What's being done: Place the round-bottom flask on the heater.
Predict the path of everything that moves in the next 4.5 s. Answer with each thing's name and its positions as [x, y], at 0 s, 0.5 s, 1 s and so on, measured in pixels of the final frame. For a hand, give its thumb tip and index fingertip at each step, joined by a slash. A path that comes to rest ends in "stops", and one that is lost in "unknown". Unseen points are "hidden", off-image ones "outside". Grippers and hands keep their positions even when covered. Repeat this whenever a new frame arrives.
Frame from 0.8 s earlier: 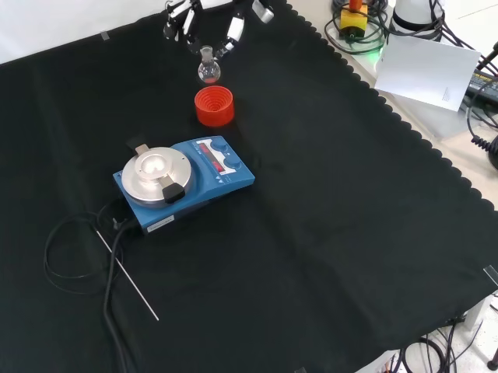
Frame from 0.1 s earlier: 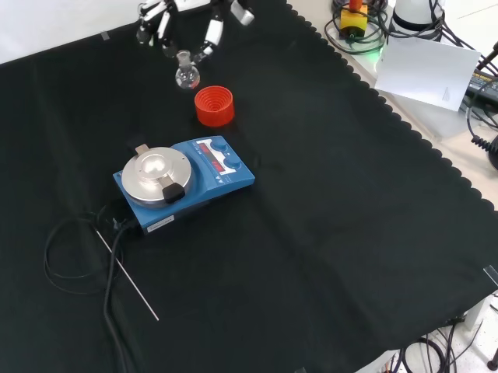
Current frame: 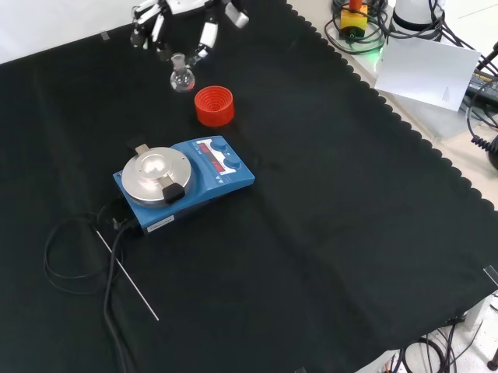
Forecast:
round-bottom glass flask: [181, 75] [159, 99] [149, 125] [148, 140] [149, 150] [151, 158] stops
white and black robot hand: [188, 64]/[167, 58] [166, 89]/[142, 82] [155, 113]/[131, 108] [154, 128]/[129, 124] [156, 138]/[130, 136] [157, 146]/[132, 145] [159, 149]/[132, 148] [163, 150]/[134, 150] [168, 145]/[131, 146] [172, 140]/[128, 139]

